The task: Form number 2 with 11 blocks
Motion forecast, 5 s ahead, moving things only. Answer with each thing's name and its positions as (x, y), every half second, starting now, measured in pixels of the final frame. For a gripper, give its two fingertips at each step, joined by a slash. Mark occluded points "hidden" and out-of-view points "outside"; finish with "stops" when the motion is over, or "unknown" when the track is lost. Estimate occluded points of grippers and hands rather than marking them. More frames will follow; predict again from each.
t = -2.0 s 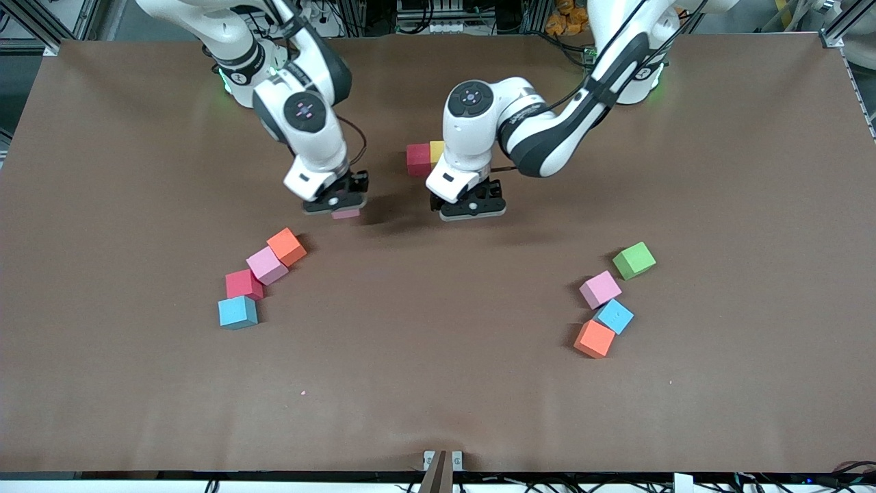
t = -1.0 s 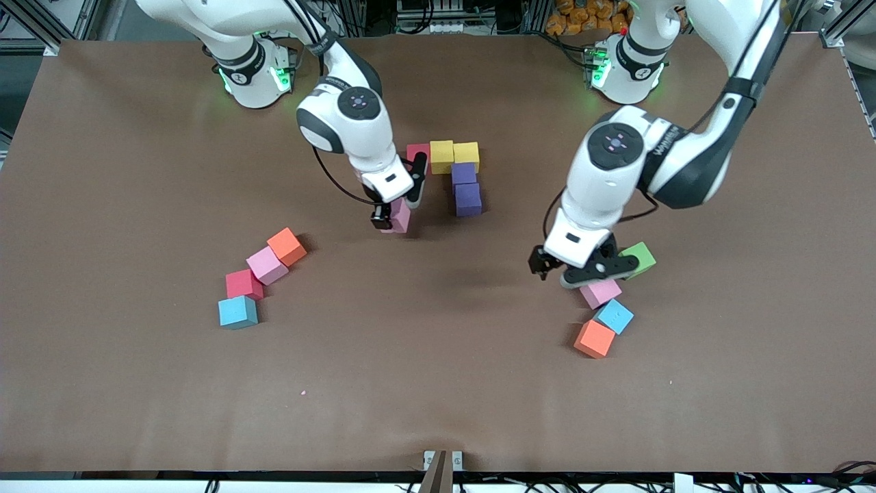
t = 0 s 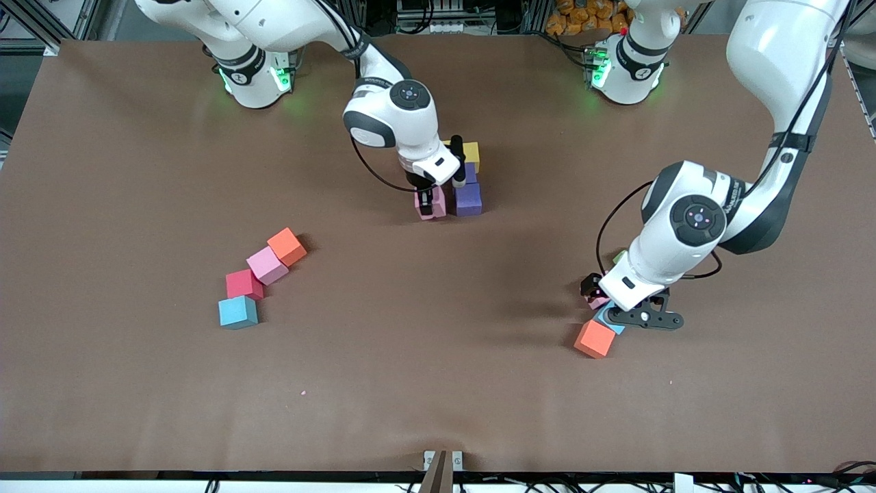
pink block: (600, 289) (600, 289) (600, 289) (600, 289) (600, 290) (600, 290) (602, 290) (597, 291) (597, 287) (598, 282) (578, 271)
robot's left gripper: (591, 300)/(633, 304) (584, 293)/(623, 292) (593, 294)/(629, 283) (591, 295)/(623, 277) (587, 293)/(618, 275) (587, 292)/(616, 276) (592, 290)/(611, 280) (585, 292)/(603, 281) (576, 289)/(594, 277) (583, 280)/(602, 268) (588, 280)/(607, 266)
robot's right gripper: (428, 214)/(427, 196) (431, 216)/(430, 198) (432, 216)/(430, 198) (436, 217)/(435, 199) (438, 216)/(437, 198) (438, 217)/(438, 195) (438, 217)/(438, 195) (439, 217)/(439, 195) (439, 216)/(439, 195) (441, 214)/(441, 193) (444, 220)/(444, 190)

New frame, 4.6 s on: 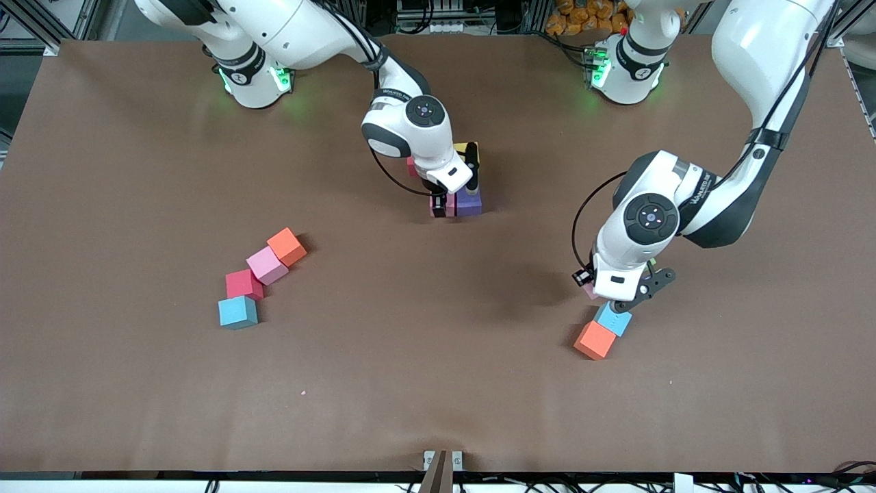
pink block: (598, 281) (570, 267) (542, 254) (513, 240) (465, 221) (432, 203) (414, 195) stops
robot's left gripper: (585, 279)/(605, 266) (583, 279)/(602, 265) (546, 265)/(563, 248) (501, 240)/(513, 220) (453, 222)/(460, 201) (424, 206)/(426, 184) (409, 201)/(407, 181) stops
robot's right gripper: (442, 215)/(442, 192) (443, 219)/(444, 189) (435, 208)/(435, 177) (348, 214)/(361, 182) (262, 244)/(286, 213) (242, 263)/(256, 228) (256, 263)/(253, 229) (279, 271)/(269, 241) (288, 266)/(274, 237) (291, 260)/(276, 232) (294, 255)/(278, 227)

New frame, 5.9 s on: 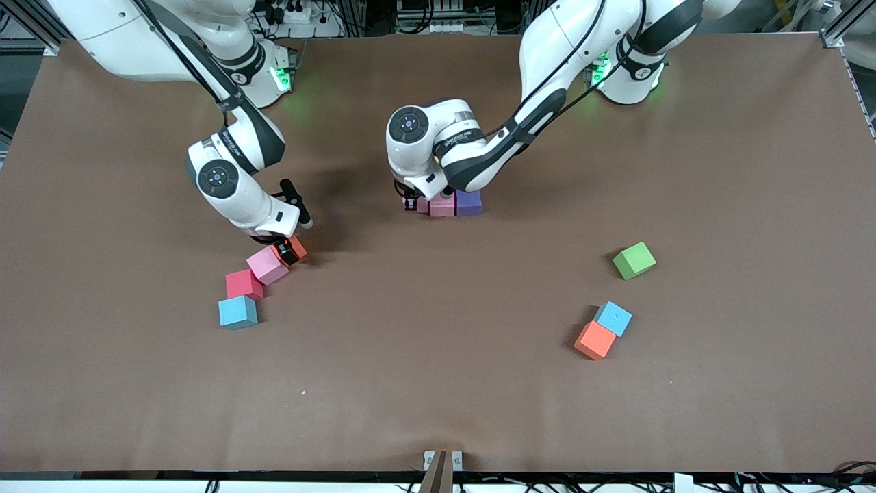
orange block: (286, 246) (286, 247) (277, 256) (281, 239) (288, 235) (317, 233) (357, 228) (388, 233) (412, 234) (418, 232) (420, 230)
robot's left gripper: (411, 205)/(411, 186) (414, 209)/(414, 190) (414, 212)/(413, 186) (415, 216)/(414, 183) (412, 214)/(413, 180) (451, 250)/(462, 214) (481, 268)/(513, 244) (522, 293)/(565, 287) (558, 316)/(601, 326) (580, 335)/(619, 350) (581, 340)/(617, 359)
robot's right gripper: (293, 258)/(278, 231) (292, 257)/(283, 239) (281, 265)/(273, 247) (282, 246)/(277, 226) (283, 247)/(284, 225) (306, 243)/(319, 222) (346, 229)/(366, 215) (378, 237)/(400, 231) (401, 236)/(423, 234) (408, 236)/(429, 233) (410, 235)/(431, 232)

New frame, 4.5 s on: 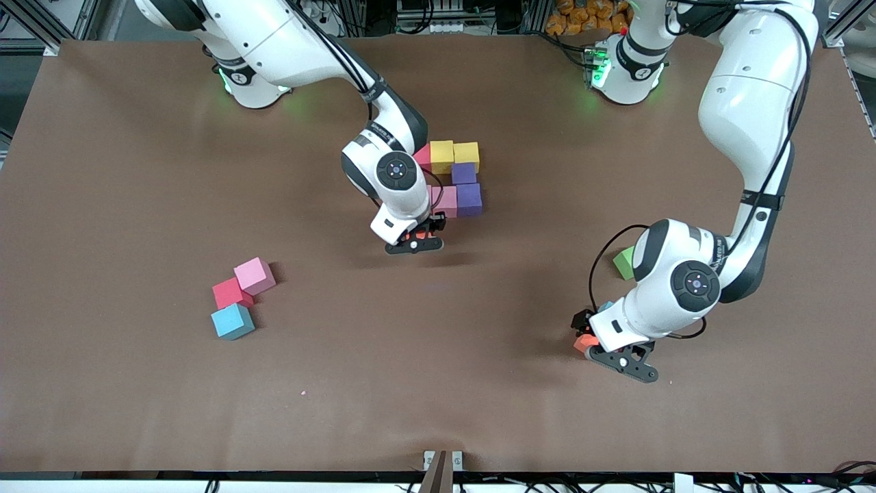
orange block: (594, 340) (594, 340) (594, 340) (594, 340) (594, 340) (593, 340) (589, 341) (550, 328) (497, 306) (454, 271) (437, 258)
robot's left gripper: (579, 335)/(618, 350) (581, 341)/(617, 359) (578, 343)/(614, 361) (577, 342)/(613, 360) (576, 334)/(611, 352) (578, 332)/(608, 347) (580, 334)/(601, 345) (546, 329)/(569, 337) (476, 299)/(499, 300) (433, 270)/(455, 265) (421, 257)/(441, 250)
robot's right gripper: (408, 236)/(430, 233) (410, 234)/(431, 232) (410, 233)/(431, 230) (410, 230)/(431, 227) (411, 228)/(432, 226) (408, 227)/(432, 224) (401, 228)/(436, 224) (391, 228)/(428, 224) (326, 242)/(364, 232) (278, 255)/(314, 238) (241, 274)/(267, 245)

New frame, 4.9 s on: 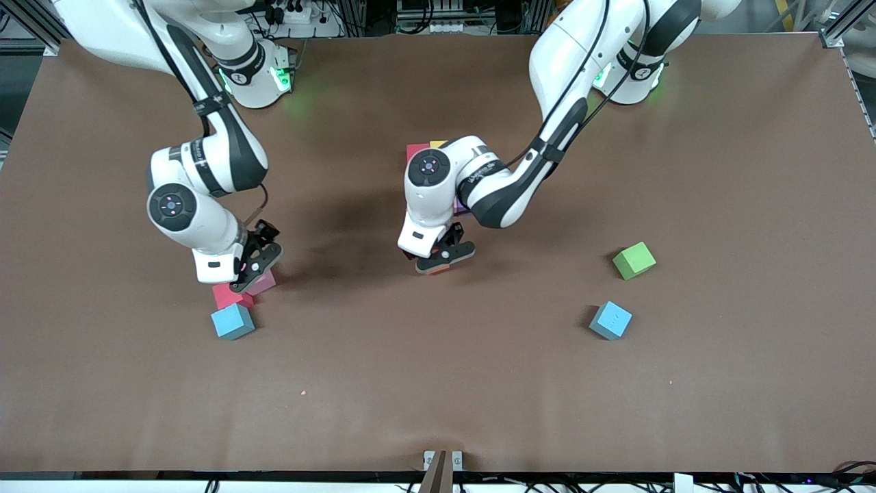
orange block: (438, 259) (434, 254) (429, 249) (426, 245) (426, 245) (425, 243) (423, 242) (418, 245) stops
robot's left gripper: (421, 258)/(442, 251) (418, 253)/(438, 245) (417, 248)/(436, 241) (412, 242)/(432, 238) (413, 242)/(434, 240) (410, 240)/(431, 238) (410, 240)/(430, 238) (404, 245)/(425, 244) (404, 245)/(424, 244) (403, 245)/(425, 243) (400, 242)/(435, 240)
robot's right gripper: (243, 272)/(271, 245) (229, 284)/(240, 247) (248, 288)/(243, 255) (249, 288)/(242, 257) (251, 289)/(243, 258) (256, 291)/(248, 261) (256, 287)/(252, 268) (254, 294)/(250, 275) (248, 291)/(244, 272) (248, 287)/(245, 267) (260, 283)/(258, 263)

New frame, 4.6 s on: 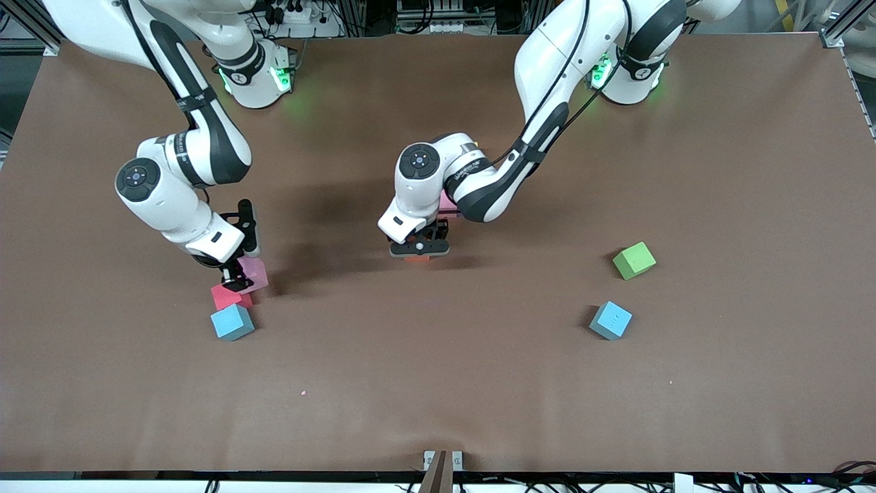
pink block: (249, 275) (271, 271) (293, 267) (328, 259) (381, 247) (414, 242) (435, 240) (449, 240) (444, 241) stops
robot's left gripper: (401, 244)/(428, 242) (400, 241)/(435, 238) (399, 238)/(437, 234) (423, 250)/(463, 242) (484, 263)/(528, 253) (553, 279)/(599, 270) (591, 292)/(638, 282) (588, 291)/(633, 285) (596, 294)/(641, 295) (594, 303)/(636, 316) (601, 313)/(640, 329)
robot's right gripper: (248, 285)/(246, 265) (267, 281)/(266, 261) (286, 278)/(286, 257) (326, 271)/(331, 249) (377, 256)/(385, 234) (430, 238)/(433, 216) (454, 247)/(453, 226) (447, 253)/(447, 233) (441, 256)/(441, 235) stops

